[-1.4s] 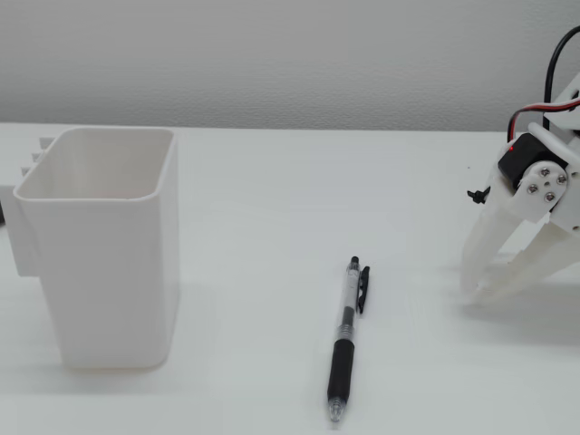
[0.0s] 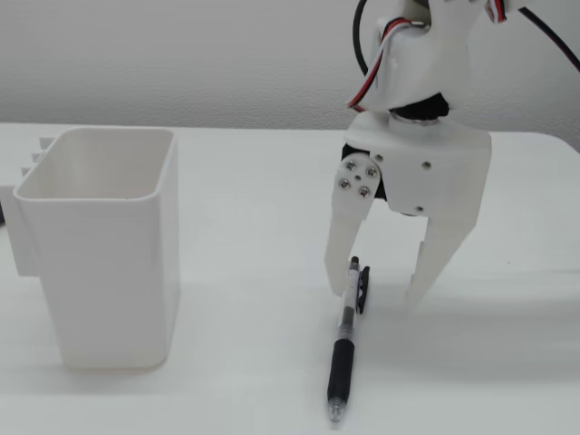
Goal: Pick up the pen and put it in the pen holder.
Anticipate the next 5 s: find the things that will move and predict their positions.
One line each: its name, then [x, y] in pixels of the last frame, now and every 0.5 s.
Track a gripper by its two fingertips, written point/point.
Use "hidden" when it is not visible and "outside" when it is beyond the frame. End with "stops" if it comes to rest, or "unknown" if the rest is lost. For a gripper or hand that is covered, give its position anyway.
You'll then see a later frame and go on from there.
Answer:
black and clear pen: [346, 336] [346, 336] [346, 336] [353, 335] [357, 297] [301, 110] [173, 32] [88, 45] [100, 77] [118, 162] [110, 202]
white robot gripper: [337, 293]/[410, 309] [313, 300]/[384, 316] [314, 309]/[372, 321] [338, 316]/[373, 322] [346, 279]/[373, 287] outside [93, 5]/[121, 22] outside [90, 43]/[111, 62] [85, 17]/[120, 44] outside

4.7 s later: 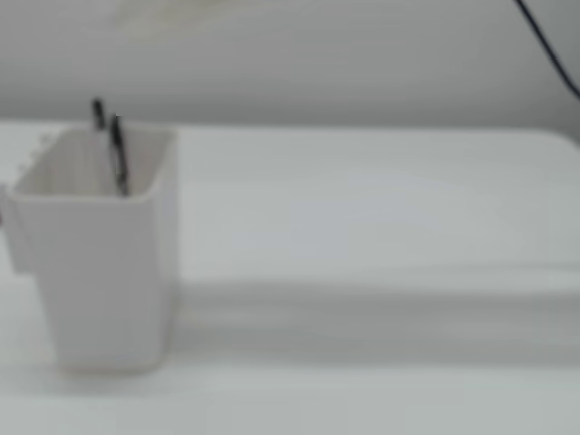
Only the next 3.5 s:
black and clear pen: [118, 201] [105, 203] stops
white robot gripper: [82, 0]/[125, 32] outside [416, 123]/[488, 162] [429, 205]/[472, 249] [467, 293]/[480, 304] [470, 298]/[479, 304] stops

